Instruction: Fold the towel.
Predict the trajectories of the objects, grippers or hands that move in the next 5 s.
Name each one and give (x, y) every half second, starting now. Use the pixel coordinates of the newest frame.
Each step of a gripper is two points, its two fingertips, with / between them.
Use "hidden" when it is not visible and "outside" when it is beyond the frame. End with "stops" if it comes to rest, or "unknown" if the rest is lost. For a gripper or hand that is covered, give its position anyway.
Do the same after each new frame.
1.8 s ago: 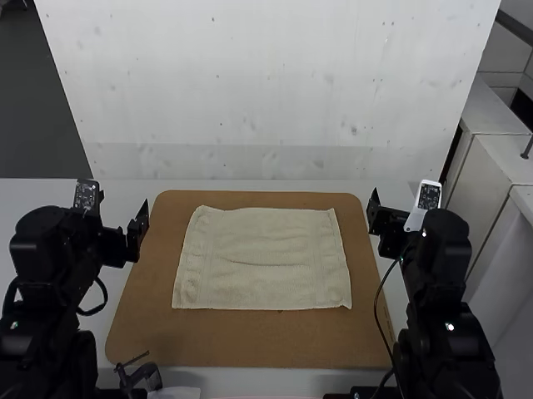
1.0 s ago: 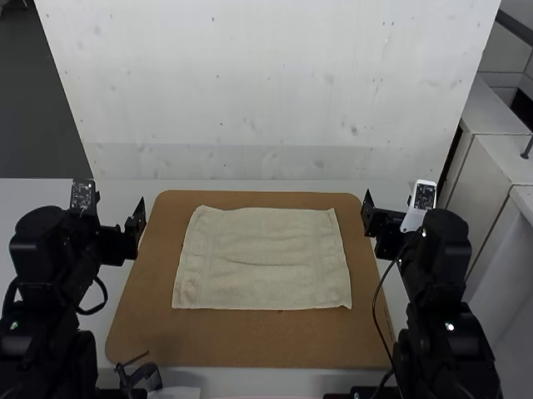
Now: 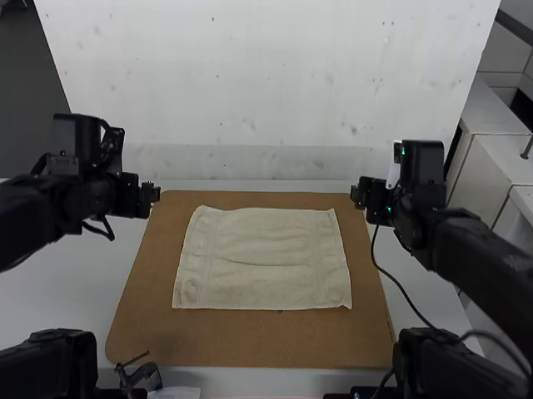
beige towel: (262, 259) (262, 259) (262, 259) (262, 259) (262, 259) (262, 259) (262, 259) (266, 234) (266, 219) (264, 229) (263, 235)
left gripper: (158, 190)/(105, 186) (169, 186)/(121, 182) (174, 187)/(128, 183) (178, 204)/(137, 198) (201, 207)/(171, 200) (206, 219)/(182, 214) (202, 217)/(197, 215) (203, 184)/(199, 183) (202, 162)/(198, 161) (198, 190)/(193, 189) (191, 202)/(186, 201)
right gripper: (352, 197)/(403, 202) (332, 207)/(372, 211) (318, 215)/(347, 216) (317, 216)/(322, 215) (317, 216)/(322, 215) (317, 216)/(322, 215) (317, 216)/(322, 215) (320, 192)/(325, 192) (321, 181)/(326, 181) (324, 199)/(329, 199) (327, 212)/(332, 212)

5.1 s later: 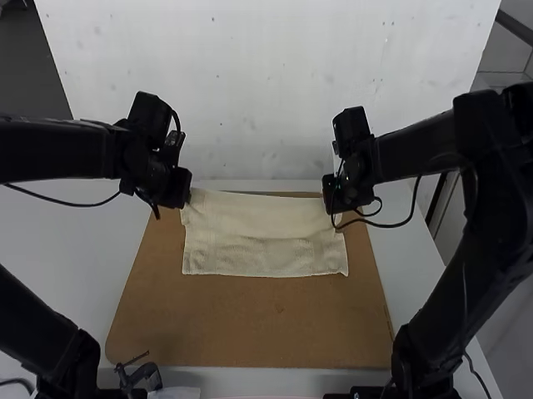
beige towel: (263, 235) (264, 244) (264, 252) (265, 258) (265, 255) (265, 256) (265, 258) (266, 259) (265, 259) (270, 259) (312, 254)
left gripper: (189, 203)/(185, 202) (189, 221)/(185, 220) (189, 238)/(185, 237) (192, 251)/(187, 250) (196, 246)/(192, 245) (198, 245)/(192, 245) (199, 229)/(178, 224) (192, 209)/(155, 200) (186, 205)/(145, 196) stops
right gripper: (328, 214)/(333, 214) (334, 232)/(338, 232) (339, 251)/(344, 250) (339, 258)/(343, 257) (334, 245)/(338, 244) (330, 236)/(338, 236) (328, 225)/(353, 226) (326, 241)/(359, 244) (330, 257)/(347, 257) (338, 257)/(346, 255) (380, 250)/(387, 249)

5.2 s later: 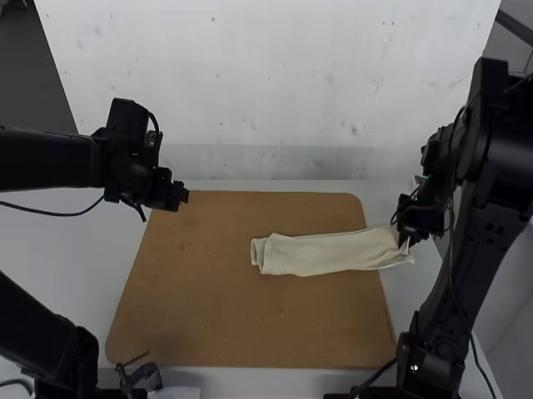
beige towel: (332, 252) (342, 250) (321, 249) (312, 250) (312, 250) (313, 250) (312, 251) (310, 251) (308, 252) stops
right gripper: (400, 247)/(406, 246) (403, 236)/(410, 235) (321, 225)/(327, 224) (296, 234)/(302, 231) (296, 231)/(303, 228) (303, 232)/(309, 230) (301, 238)/(308, 235) (297, 241)/(303, 239) (293, 244)/(299, 242) (276, 255)/(282, 253) (268, 255)/(275, 253)

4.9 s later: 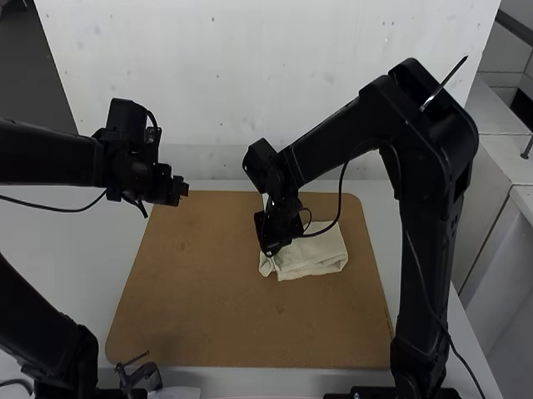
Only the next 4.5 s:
left gripper: (187, 195)/(144, 190) (187, 195)/(144, 190) (181, 192)/(137, 185) (167, 158)/(115, 153) (160, 139)/(103, 135) (146, 136)/(86, 133) (132, 149)/(71, 148) (118, 162)/(55, 163) (138, 195)/(78, 191) (147, 203)/(88, 198)
right gripper: (268, 257)/(274, 254) (266, 246)/(278, 245) (309, 181)/(353, 186) (346, 163)/(398, 168) (386, 151)/(443, 164) (390, 157)/(448, 170) (388, 165)/(446, 177) (385, 173)/(444, 185) (381, 179)/(440, 191) (378, 184)/(437, 195)

